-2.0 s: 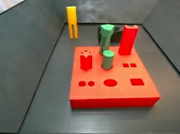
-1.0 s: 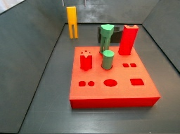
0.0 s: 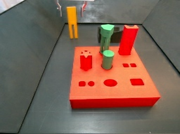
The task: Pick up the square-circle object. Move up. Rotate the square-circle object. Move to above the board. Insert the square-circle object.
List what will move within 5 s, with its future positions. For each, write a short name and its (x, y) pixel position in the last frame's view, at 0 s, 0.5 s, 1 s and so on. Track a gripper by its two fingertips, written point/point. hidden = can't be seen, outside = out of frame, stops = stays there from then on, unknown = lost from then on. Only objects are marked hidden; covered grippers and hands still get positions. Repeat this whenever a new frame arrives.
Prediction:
yellow square-circle peg: (73, 22) (73, 22) (73, 21) (74, 19) (74, 10) (78, 1) stops
gripper: (81, 17)/(64, 16) (77, 17)/(69, 17) (77, 15)/(69, 15) (78, 14)/(70, 14) (78, 1)/(70, 2) outside outside outside outside outside outside

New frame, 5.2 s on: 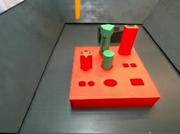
yellow square-circle peg: (78, 1) (78, 1) (78, 1) (78, 1) (78, 1) (78, 8) (79, 16) (79, 23) stops
gripper: outside outside outside outside outside outside (75, 10)/(83, 10) (76, 19)/(84, 19) (76, 19)/(84, 19) (71, 17)/(89, 17) (70, 3)/(89, 3)

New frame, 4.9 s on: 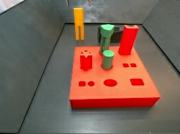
gripper: (70, 6)/(89, 6) (69, 2)/(88, 0) (70, 3)/outside (72, 3)/outside (75, 4)/outside (79, 4)/outside (82, 4)/outside (85, 3)/outside (88, 2)/(71, 0) (88, 2)/(69, 1) (88, 6)/(69, 6)

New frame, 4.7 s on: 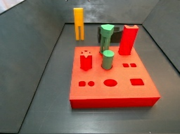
yellow square-circle peg: (79, 24) (79, 24) (78, 24) (76, 12) (73, 0) (71, 0) (70, 0) (72, 0) (74, 0) (75, 0) (82, 13)
gripper: (89, 1)/(69, 1) (88, 11)/(70, 10) (84, 19)/(76, 19) (81, 7)/(73, 7) outside outside outside outside outside outside outside

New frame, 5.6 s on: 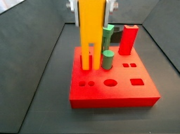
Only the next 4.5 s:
yellow square-circle peg: (91, 32) (87, 51) (80, 56) (82, 56) (84, 57) (85, 58) (85, 58) (84, 61) (84, 69) (84, 73)
gripper: (103, 27)/(83, 27) (98, 45)/(80, 46) (90, 50)/(73, 51) (92, 50)/(75, 51) (93, 51)/(76, 52) (95, 52)/(78, 53) (94, 51)/(77, 52) (94, 54)/(78, 55) (92, 65)/(76, 65) (96, 71)/(81, 70)

